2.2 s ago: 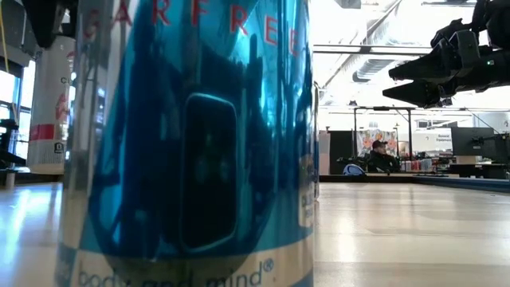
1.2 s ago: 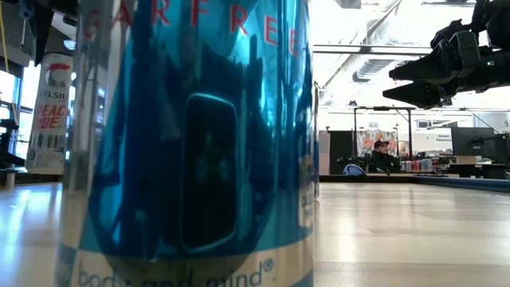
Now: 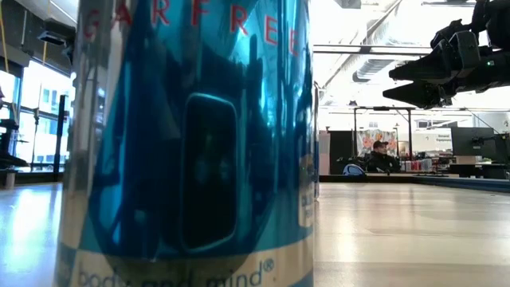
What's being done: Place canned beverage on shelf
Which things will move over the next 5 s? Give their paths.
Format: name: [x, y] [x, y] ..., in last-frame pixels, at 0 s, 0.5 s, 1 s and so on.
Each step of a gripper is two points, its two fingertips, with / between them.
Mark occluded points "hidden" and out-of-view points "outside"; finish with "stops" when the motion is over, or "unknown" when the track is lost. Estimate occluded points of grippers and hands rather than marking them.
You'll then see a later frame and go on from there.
robot's left gripper: [117, 93]/[86, 86] [121, 95]/[83, 87] [123, 69]/[76, 60] [126, 46]/[135, 27] [109, 59]/[154, 51] [69, 87]/[128, 88] [72, 113]/[133, 117] [84, 111]/[140, 114] [75, 113]/[128, 120] [90, 109]/[140, 117] [91, 113]/[141, 118]

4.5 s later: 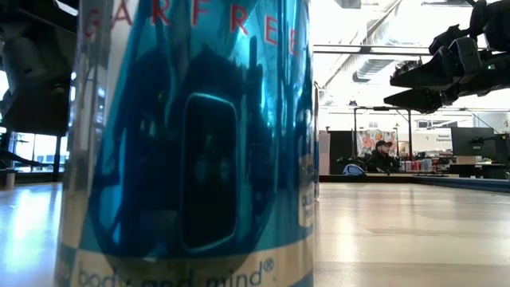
robot's left gripper: [90, 109]/[140, 117] [91, 113]/[142, 118] [100, 111]/[149, 116] [103, 109]/[152, 112] [103, 110]/[152, 113] [106, 108]/[154, 110] [106, 108]/[154, 110] [107, 108]/[155, 110] [111, 107]/[159, 107] [118, 102]/[165, 103] [121, 103]/[159, 105]

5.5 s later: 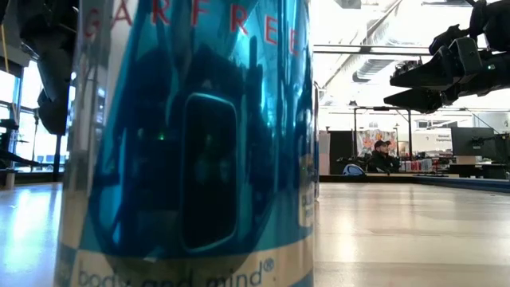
robot's left gripper: [131, 105]/[144, 106] [137, 106]/[138, 106] [126, 110]/[129, 111] [112, 107]/[134, 106] [106, 107]/[139, 103] [125, 103]/[161, 93] [137, 106]/[172, 97] [140, 105]/[174, 99] [137, 106]/[171, 102] [135, 107]/[169, 104] [135, 110]/[167, 107]

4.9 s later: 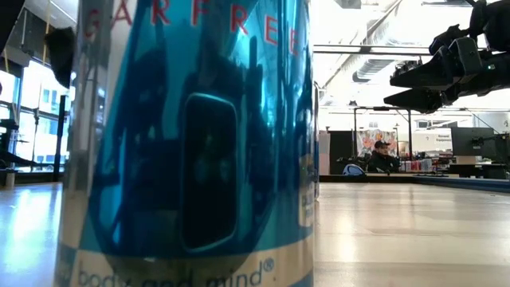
robot's left gripper: [137, 108]/[170, 106] [140, 111]/[171, 107] [143, 115]/[172, 109] [147, 116]/[170, 111] [149, 116]/[169, 111] [154, 113]/[173, 109] [155, 89]/[174, 85] [156, 28]/[175, 21] [141, 15]/[159, 12] [124, 39]/[143, 37] [107, 47]/[126, 47]

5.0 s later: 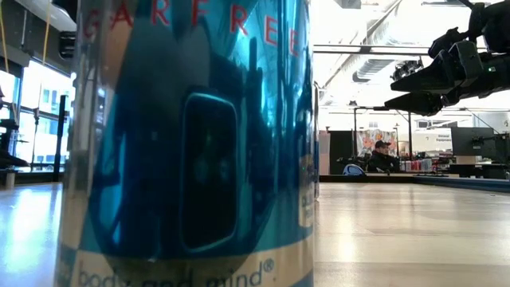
robot's left gripper: [107, 47]/[126, 47] [97, 50]/[116, 50] [106, 50]/[125, 51] [111, 51]/[130, 51] [122, 50]/[140, 52] [123, 55]/[141, 57] [114, 57]/[132, 58] [114, 64]/[131, 66] [109, 65]/[129, 66] stops

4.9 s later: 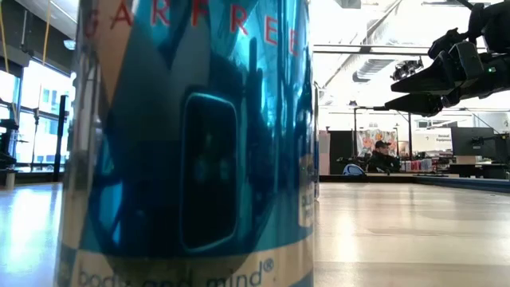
robot's left gripper: [108, 64]/[130, 66] [113, 63]/[135, 65] [113, 63]/[135, 66] [113, 63]/[135, 65] [114, 64]/[136, 66] [110, 65]/[132, 66] [109, 65]/[133, 67] [111, 63]/[139, 65] [112, 53]/[142, 56] [111, 58]/[143, 58] [108, 78]/[143, 69]

